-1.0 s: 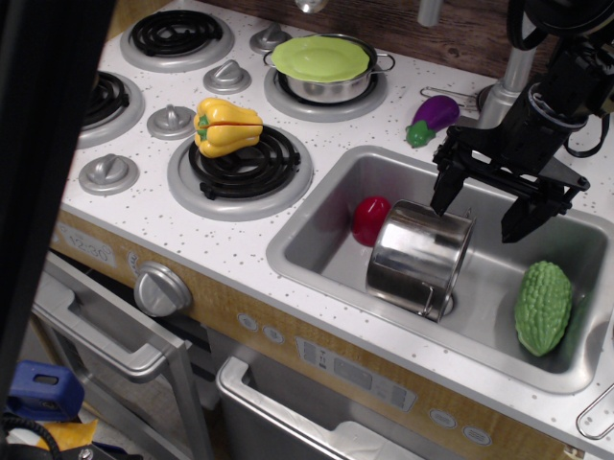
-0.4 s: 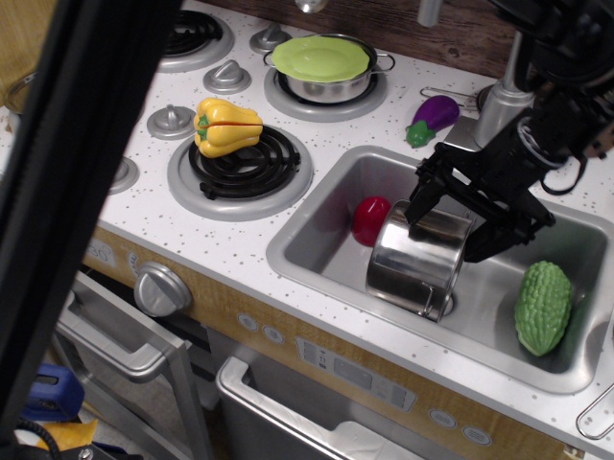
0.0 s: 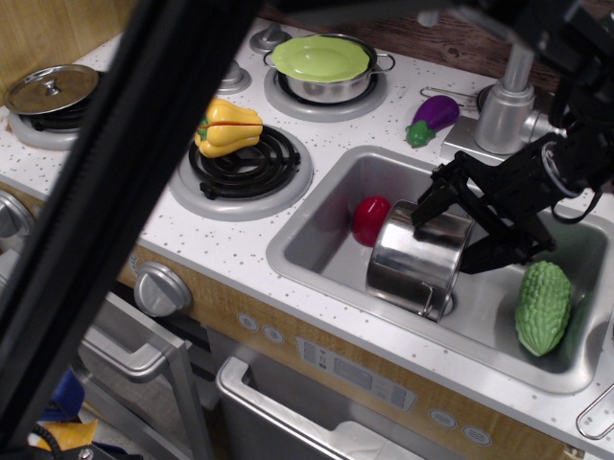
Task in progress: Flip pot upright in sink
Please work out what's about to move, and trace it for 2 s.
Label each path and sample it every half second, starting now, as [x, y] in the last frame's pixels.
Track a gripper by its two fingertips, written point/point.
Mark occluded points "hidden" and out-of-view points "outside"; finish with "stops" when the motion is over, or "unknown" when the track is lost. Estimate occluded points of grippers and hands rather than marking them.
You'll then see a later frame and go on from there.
steel pot: [419, 260] [414, 259] [402, 252] [459, 278] [454, 269]
black robot gripper: [415, 224]/[462, 270] [404, 234]/[446, 271] [388, 222]/[422, 240] [410, 253]/[429, 259] [392, 258]/[411, 263]

